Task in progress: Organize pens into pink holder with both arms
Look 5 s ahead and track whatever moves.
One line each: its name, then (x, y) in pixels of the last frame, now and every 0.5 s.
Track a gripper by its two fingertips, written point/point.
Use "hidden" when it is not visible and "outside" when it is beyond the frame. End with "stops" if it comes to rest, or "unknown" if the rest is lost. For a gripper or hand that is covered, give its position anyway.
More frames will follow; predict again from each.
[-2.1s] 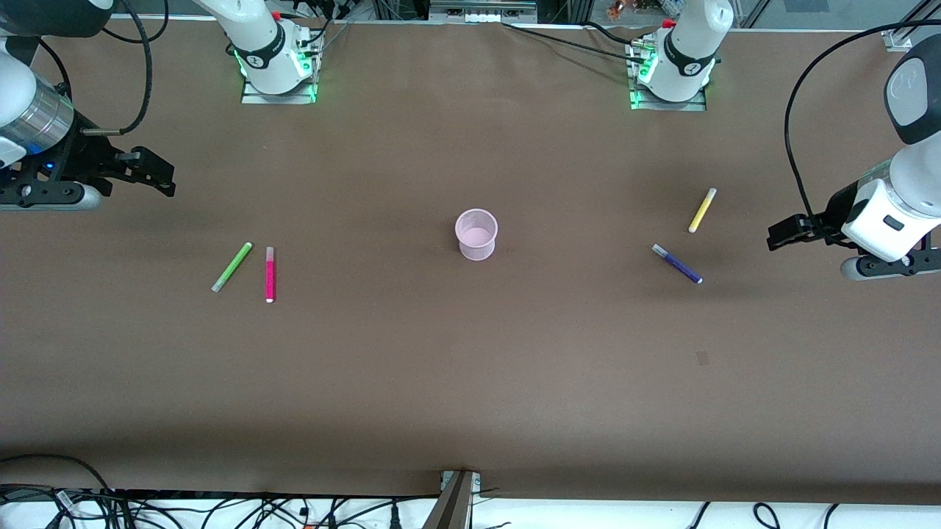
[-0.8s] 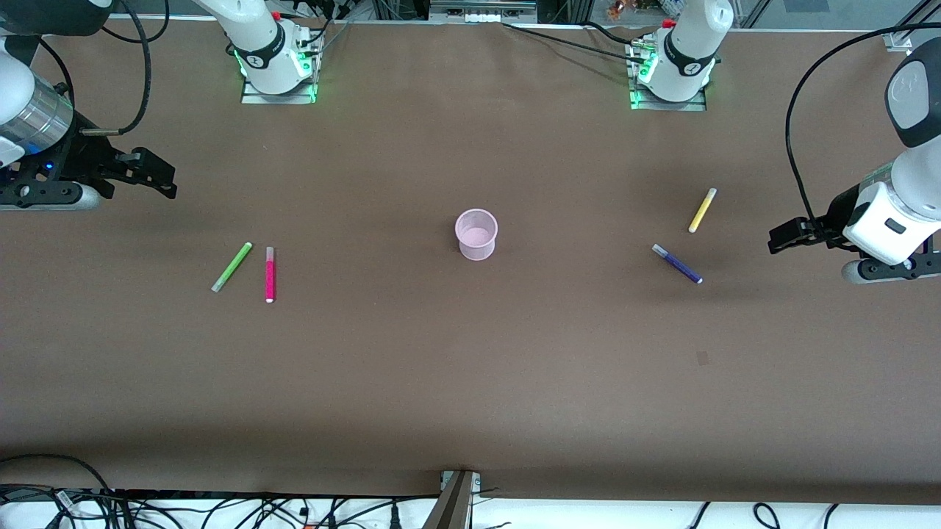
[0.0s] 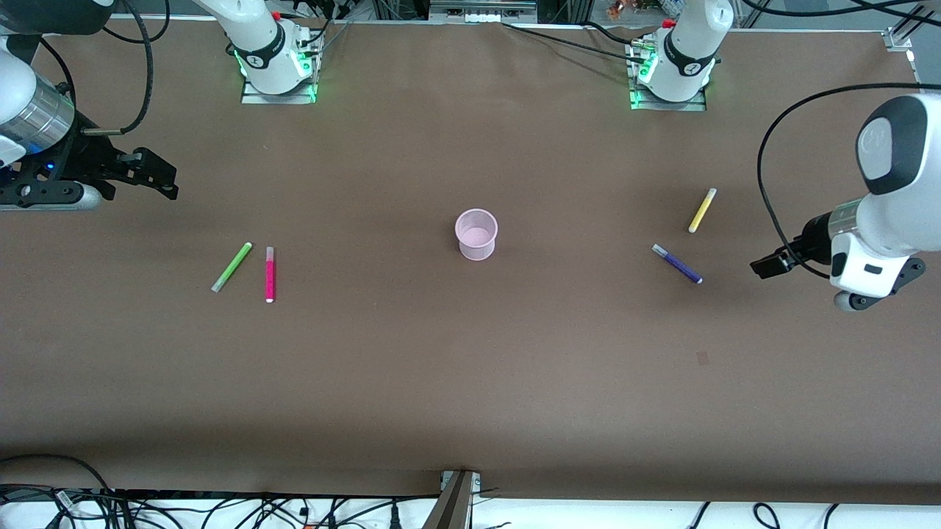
purple pen: (678, 264) (678, 264) (678, 264) (678, 264) (678, 264) (678, 265) (675, 268) (669, 273) (658, 270) (605, 263) (553, 242)
robot's left gripper: (753, 268)/(793, 243) (734, 280)/(762, 248) (711, 284)/(731, 250) (697, 288)/(714, 254) (684, 289)/(701, 258) (680, 285)/(692, 263) (682, 279)/(686, 272) (678, 286)/(681, 280) (667, 283)/(672, 276) (615, 277)/(620, 270) (560, 255)/(564, 248)

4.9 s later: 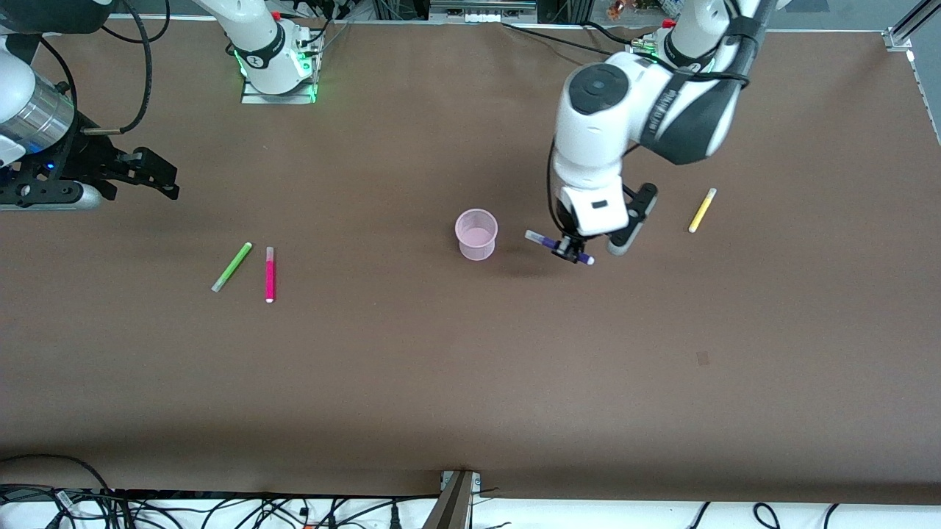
purple pen: (560, 247) (519, 220) (504, 221) (499, 231) (498, 234) (498, 236) (497, 235) (494, 231) (491, 229) (488, 228) (484, 232)
robot's left gripper: (568, 259)/(573, 252) (528, 230)/(533, 224) (513, 231)/(518, 225) (507, 242)/(512, 236) (507, 245)/(511, 239) (507, 246)/(512, 239) (510, 244)/(514, 238) (504, 240)/(508, 234) (500, 237)/(505, 231) (499, 235)/(503, 229) (488, 242)/(509, 217)
robot's right gripper: (118, 195)/(174, 195) (118, 195)/(174, 195) (115, 195)/(172, 195) (115, 195)/(171, 195) (115, 197)/(171, 197) (116, 199)/(172, 199) (121, 203)/(176, 203) (167, 239)/(216, 236) (220, 283)/(261, 281) (233, 282)/(269, 280) (243, 284)/(274, 282)

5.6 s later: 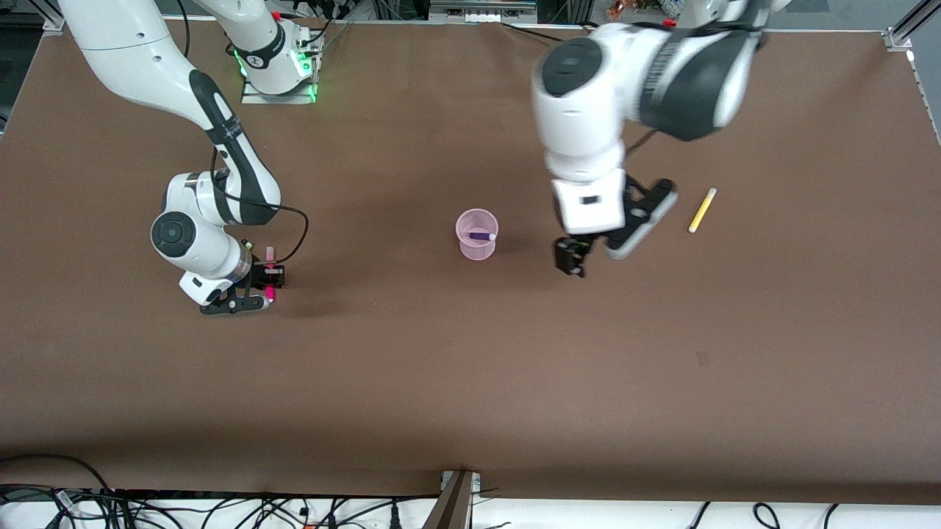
pink pen: (271, 275) (272, 277) (299, 267) (377, 236) (454, 224) (482, 234) (489, 239) (487, 243) (482, 240) stops
robot's left gripper: (579, 273)/(614, 236) (674, 294)/(719, 266) (714, 287)/(765, 268) (771, 282)/(825, 270) (805, 273)/(859, 263) (803, 270)/(856, 261) (789, 268)/(843, 261) (782, 256)/(837, 255) (783, 255)/(838, 253) (790, 255)/(845, 253) (804, 254)/(859, 250)
robot's right gripper: (261, 286)/(279, 284) (267, 287)/(274, 287) (281, 286)/(288, 284) (384, 236)/(392, 232) (456, 237)/(463, 232) (487, 243)/(494, 239) (488, 247)/(495, 243) (488, 253)/(496, 248) (483, 255)/(501, 244) (453, 247)/(493, 229) (330, 240)/(381, 234)

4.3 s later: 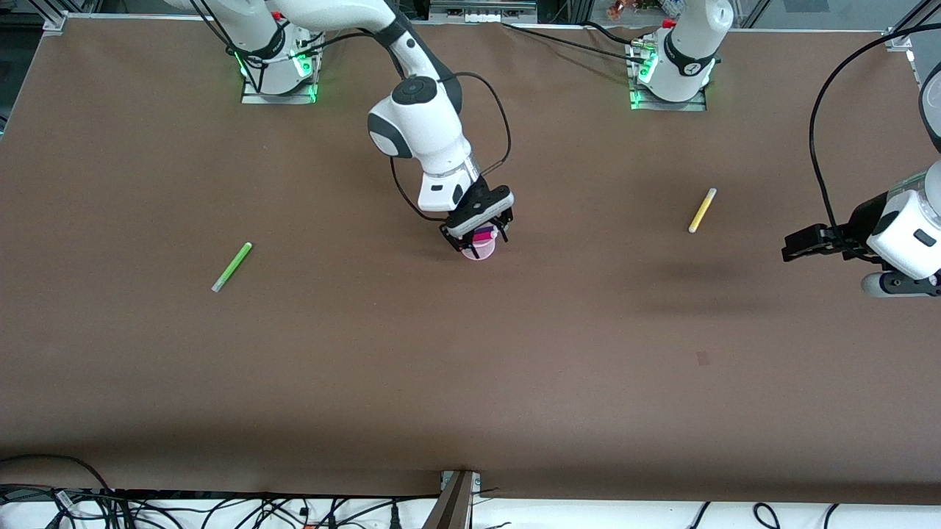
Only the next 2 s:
robot's left gripper: (786, 255)/(841, 253) (801, 255)/(856, 251) (807, 251)/(863, 248) (802, 251)/(859, 251) (798, 257)/(855, 259)
robot's right gripper: (479, 255)/(504, 241) (390, 243)/(438, 231) (277, 220)/(329, 216) (179, 195)/(231, 193) (143, 190)/(196, 186)

